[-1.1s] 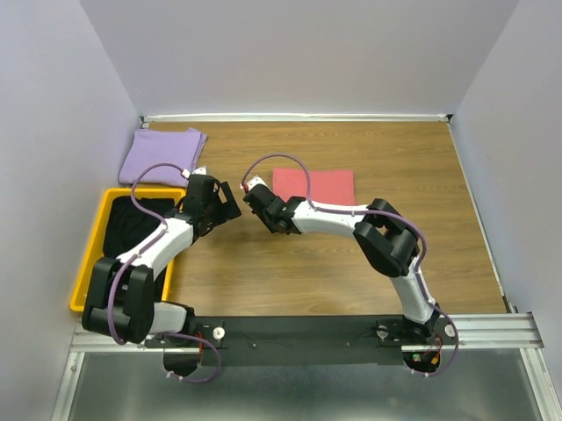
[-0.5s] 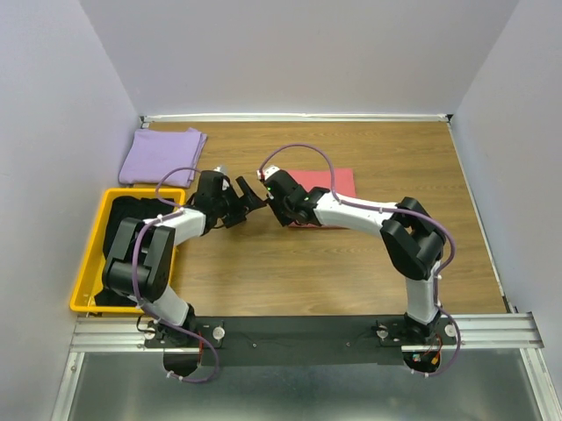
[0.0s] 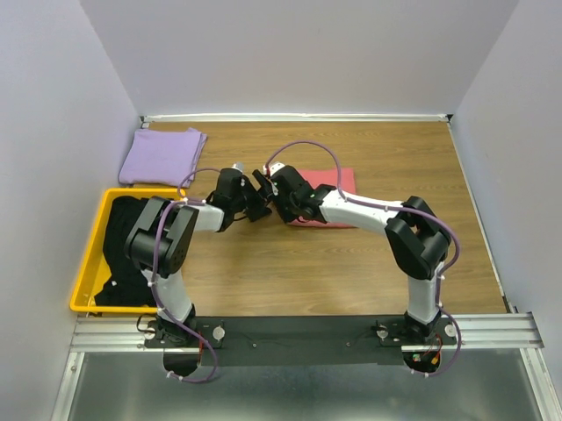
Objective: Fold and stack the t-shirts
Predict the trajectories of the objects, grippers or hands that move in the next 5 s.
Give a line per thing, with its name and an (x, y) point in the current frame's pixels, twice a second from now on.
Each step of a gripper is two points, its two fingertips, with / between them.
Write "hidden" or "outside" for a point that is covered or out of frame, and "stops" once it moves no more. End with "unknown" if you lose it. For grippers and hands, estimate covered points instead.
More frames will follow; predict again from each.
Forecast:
folded red t-shirt: (313, 198) (310, 193) (306, 189) (244, 152) (219, 140) (193, 140) (185, 141) (178, 142) (171, 144) (166, 146) (162, 147)
robot's left gripper: (272, 208)/(286, 194) (287, 204)/(290, 201) (276, 190)/(276, 190) (222, 146)/(222, 146) (198, 124)/(198, 124) (174, 122)/(174, 122) (162, 121)/(162, 121) (148, 127)/(148, 127) (142, 130)/(142, 130) (128, 133)/(141, 140) (112, 124)/(135, 131)
robot's right gripper: (281, 214)/(281, 214) (281, 217)/(281, 217) (281, 219)/(294, 211) (300, 237)/(323, 223) (301, 237)/(323, 221) (300, 228)/(321, 210) (300, 226)/(320, 207) (302, 223)/(323, 205) (302, 223)/(323, 206) (303, 221)/(324, 203) (305, 217)/(327, 200)

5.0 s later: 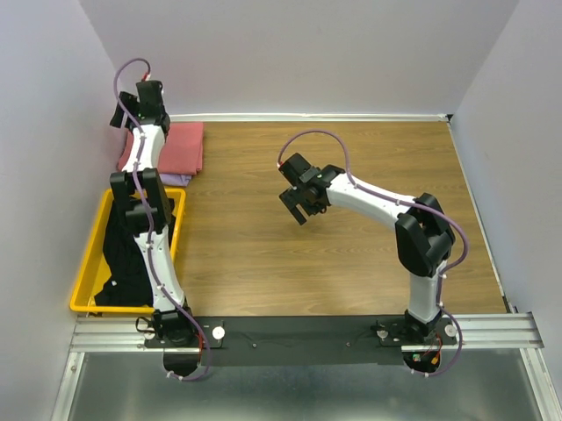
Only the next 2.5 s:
robot's left gripper: (112, 124)/(135, 131) (171, 95)/(200, 92) (125, 158)/(159, 146) (113, 206)/(145, 192) (118, 209)/(148, 195) (122, 205)/(151, 190)
robot's right gripper: (305, 217)/(327, 200) (370, 174)/(401, 175) (438, 178)/(473, 192) (443, 196)/(479, 206) (438, 197)/(474, 203) (435, 196)/(471, 202)

